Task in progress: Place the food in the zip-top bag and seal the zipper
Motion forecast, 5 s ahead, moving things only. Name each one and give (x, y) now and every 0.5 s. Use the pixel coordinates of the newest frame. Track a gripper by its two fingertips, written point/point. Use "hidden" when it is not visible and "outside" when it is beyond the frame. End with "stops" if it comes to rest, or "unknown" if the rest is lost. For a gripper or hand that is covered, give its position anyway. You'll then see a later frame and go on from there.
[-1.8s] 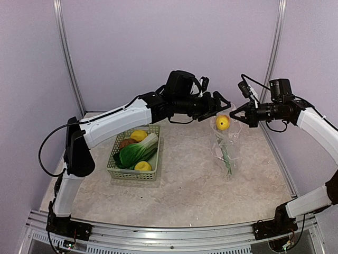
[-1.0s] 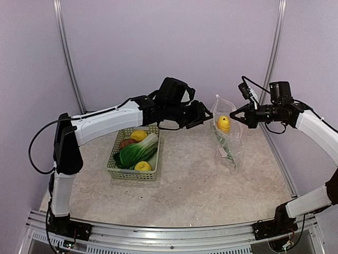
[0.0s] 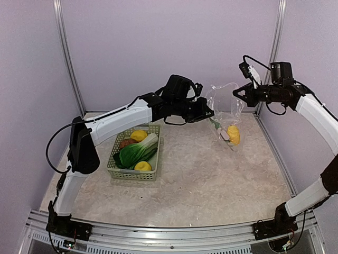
clear zip-top bag: (226, 115) (218, 107) (233, 113) (227, 137) (226, 135) (225, 139) (225, 140) (225, 141) (226, 128) (223, 125) (218, 132)
yellow-orange mango: (233, 134) (214, 133) (242, 129) (243, 134) (237, 137) (237, 138) (237, 138) (238, 138) (238, 137) (235, 137) (235, 136)
small green gourd: (220, 131) (204, 120) (229, 116) (220, 132) (220, 132) (219, 135) (219, 135) (218, 135) (220, 128) (216, 127) (211, 132)
bok choy: (136, 152) (136, 152) (136, 152) (136, 152) (136, 152) (136, 152) (137, 153) (136, 152) (136, 134) (150, 124) (168, 141)
robot's left gripper: (214, 115)/(214, 115) (210, 98)/(213, 96) (169, 120)/(180, 115) (137, 140)/(151, 138) (136, 140)/(149, 139) (123, 144)/(136, 144) (124, 153)/(137, 154) (130, 153)/(134, 154) (130, 135)/(131, 135) (144, 129)/(144, 129) (163, 145)/(164, 145)
robot's right gripper: (234, 93)/(234, 93) (241, 95)/(241, 95) (237, 103)/(237, 103) (225, 129)/(225, 129) (226, 129)/(226, 129) (225, 131)/(226, 131) (225, 132)/(225, 132) (225, 133)/(225, 132) (227, 118)/(228, 118) (222, 114)/(222, 114) (210, 123)/(211, 123)

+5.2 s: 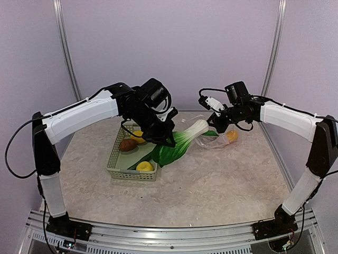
clear zip-top bag: (214, 133) (213, 133) (210, 133) (205, 133) (205, 133) (209, 134) (209, 135) (212, 124) (223, 110) (239, 112) (230, 136)
yellow-orange mango: (231, 137) (230, 136) (226, 138) (220, 139) (220, 144) (223, 149) (223, 149) (219, 145) (226, 133) (247, 123) (244, 136)
small green gourd: (210, 133) (210, 133) (206, 134) hidden hidden hidden hidden hidden (212, 120) (232, 123) (223, 143)
bok choy: (178, 143) (183, 145) (187, 139) (192, 133) (200, 132) (205, 132) (205, 132) (210, 124) (225, 112) (240, 113) (227, 137)
robot's left gripper: (173, 146)/(174, 146) (178, 146)/(179, 145) (187, 137)/(188, 136) (193, 125)/(193, 124) (193, 126)/(198, 114) (189, 108)/(195, 102) (183, 132)/(189, 128) (193, 114)/(193, 114) (199, 94)/(199, 94) (165, 117)/(173, 112) (137, 135)/(150, 133)
robot's right gripper: (206, 124)/(207, 124) (207, 123)/(207, 123) (207, 122)/(207, 122) (201, 124)/(201, 124) (197, 125)/(197, 125) (206, 118)/(206, 118) (206, 119)/(206, 119) (217, 100)/(217, 100) (235, 93)/(235, 93) (242, 89)/(242, 89) (224, 121)/(224, 121)

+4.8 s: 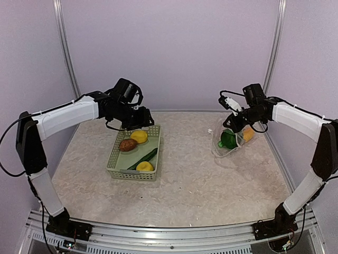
clear zip-top bag: (233, 137) (226, 138) (225, 143) (225, 144) (225, 144) (225, 138) (223, 136) (219, 135) stops
yellow-orange mango: (248, 134) (240, 139) (238, 141) (238, 141) (238, 141) (237, 139) (234, 143) (230, 145) stops
small green gourd: (226, 143) (221, 144) (223, 146) (222, 148) (222, 148) (224, 144) (222, 144) (215, 144) (211, 146) (212, 147) (214, 148)
bok choy: (230, 138) (221, 138) (218, 141) (218, 143) (218, 143) (218, 138) (214, 137) (212, 138) (210, 138) (211, 138) (213, 140)
yellow apple: (145, 168) (145, 168) (145, 168) (145, 168) (142, 166) (151, 134) (212, 116) (219, 130) (216, 130) hidden hidden
robot's left gripper: (142, 126)/(154, 124) (135, 153)/(148, 153) (137, 166)/(152, 168) (138, 167)/(152, 167) (138, 167)/(150, 167) (146, 126)/(159, 126) (208, 113)/(219, 116) (213, 126)/(224, 130) (210, 123)/(225, 128) (197, 111)/(217, 119) (195, 122)/(208, 123)
robot's right gripper: (224, 125)/(224, 125) (223, 117)/(223, 117) (221, 127)/(222, 126) (221, 128)/(221, 128) (222, 127)/(222, 127) (223, 117)/(223, 117) (220, 115)/(221, 114) (219, 112)/(219, 112) (216, 110)/(216, 110) stops

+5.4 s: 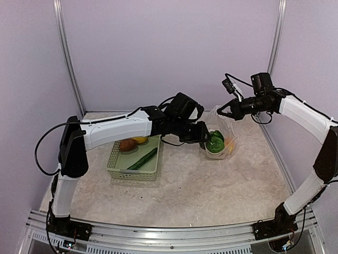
clear zip-top bag: (218, 135) (216, 121) (221, 110) (211, 133) (214, 140) (215, 141) (215, 141) (216, 141) (219, 137) (227, 122) (230, 117)
yellow-orange mango: (229, 146) (216, 144) (225, 133) (211, 138) (220, 137) (222, 137) (223, 137) (223, 137) (223, 137) hidden (236, 117)
small green gourd: (214, 149) (206, 139) (216, 127) (204, 147) (215, 151) (219, 151) (220, 151) (220, 151) (223, 148) (232, 140) (234, 133)
bok choy: (214, 141) (211, 131) (220, 118) (206, 135) (212, 140) (213, 140) (214, 140) (214, 140) (216, 138) (222, 131) (225, 125)
yellow apple: hidden (217, 123) (223, 116) (204, 141) (215, 149) (219, 151) (220, 151) (220, 151) (223, 147) (232, 134) (234, 129)
brown potato: (128, 145) (128, 145) (128, 145) (128, 145) (128, 145) (128, 145) (128, 145) (129, 149) (132, 148) (143, 128) (175, 108)
robot's left gripper: (205, 139)/(210, 138) (205, 105)/(205, 105) (208, 99)/(208, 99) (191, 131)/(197, 130) (151, 129)/(166, 132) (117, 136)/(132, 136) (126, 132)/(137, 135) (126, 141)/(138, 147) (125, 153)/(135, 159) (136, 125)/(149, 131) (176, 105)/(188, 110)
robot's right gripper: (218, 112)/(218, 112) (229, 97)/(229, 97) (234, 83)/(234, 83) (223, 120)/(223, 120) (222, 121)/(222, 121) (225, 120)/(225, 120) (226, 120)/(226, 120) (226, 120)/(226, 120) (226, 120)/(226, 120) (230, 102)/(231, 102) (238, 83)/(238, 83)

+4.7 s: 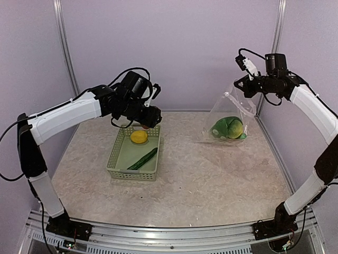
clear zip-top bag: (230, 117) (230, 117) (222, 130) (218, 131) (215, 129) (215, 131) (216, 133) (217, 133) (222, 101) (237, 102) (233, 129)
yellow-orange mango: hidden (236, 117) (234, 136) (229, 141) (227, 144) (228, 145) (229, 146) (229, 146) (223, 126) hidden (248, 134)
small green gourd: (236, 137) (232, 131) (223, 145) (218, 146) (213, 144) (214, 146) (215, 149) (215, 150) (219, 119) (244, 118) (234, 145)
bok choy: (224, 128) (226, 123) (217, 135) (213, 137) (211, 136) (212, 137) (213, 139) (213, 141) (218, 110) (238, 111) (232, 134)
yellow apple: (235, 129) (234, 129) (217, 140) (209, 139) (202, 134) (206, 138) (209, 144) (209, 145) (218, 110) (243, 112) (230, 141)
brown potato: (147, 121) (189, 101) (209, 109) (215, 116) (212, 117) (210, 120) (207, 124) (207, 125) (213, 96) (222, 110) (224, 123)
robot's left gripper: (147, 115)/(160, 121) (187, 101)/(199, 106) (210, 114)/(220, 117) (214, 115)/(225, 117) (204, 115)/(219, 116) (203, 108)/(223, 114) (191, 116)/(205, 114) (196, 127)/(199, 126) (205, 79)/(205, 79) (192, 115)/(203, 114) (139, 121)/(154, 119)
robot's right gripper: (235, 85)/(235, 85) (233, 95)/(233, 95) (218, 109)/(218, 109) (215, 106)/(215, 106) (215, 104)/(215, 104) (215, 103)/(215, 103) (214, 107)/(214, 107) (215, 108)/(215, 108) (232, 78)/(233, 78) (239, 78)/(239, 78) (230, 113)/(231, 113)

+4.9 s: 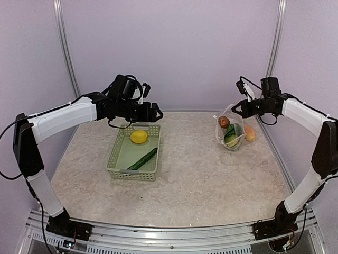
clear zip-top bag: (233, 129) (232, 133) (231, 134) (231, 134) (231, 134) (231, 134) (231, 134) (230, 134) (223, 134) (219, 133) (217, 134)
yellow-orange mango: (249, 133) (246, 138) (245, 140) (245, 140) (245, 140) (245, 140) (245, 140) (243, 141) (239, 142) (233, 143) (230, 145)
small green gourd: (234, 144) (232, 149) (232, 150) (232, 150) (232, 150) (232, 150) (232, 150) (230, 150) (225, 150) (219, 148) (215, 148)
bok choy: (233, 134) (229, 137) (228, 139) (228, 139) (228, 139) (228, 139) (228, 139) (226, 139) (220, 140) (216, 139) (214, 140)
yellow apple: (231, 140) (227, 144) (227, 146) (227, 146) (227, 146) (227, 146) (227, 146) (225, 146) (218, 145) (212, 143) (207, 143)
brown potato: (224, 122) (221, 125) (220, 126) (220, 126) (220, 126) (220, 126) (220, 127) (219, 127) (215, 126) hidden hidden
yellow lemon: (139, 137) (139, 137) (139, 137) (138, 137) (143, 138) (144, 138) (149, 135) (168, 121) (199, 111) (208, 122) (204, 123)
robot's left gripper: (148, 117)/(163, 116) (123, 135)/(139, 133) (126, 132)/(144, 129) (130, 134)/(147, 133) (136, 139)/(152, 140) (138, 140)/(149, 141) (137, 141)/(148, 143) (162, 125)/(174, 129) (192, 118)/(202, 119) (204, 131)/(213, 130) (199, 131)/(208, 126)
robot's right gripper: (232, 109)/(232, 109) (229, 115)/(229, 115) (229, 115)/(229, 115) (229, 115)/(229, 115) (229, 115)/(229, 115) (229, 115)/(229, 115) (229, 115)/(229, 115) (228, 113)/(228, 113) (218, 113)/(218, 113) (213, 108)/(214, 108) (211, 111)/(211, 111)

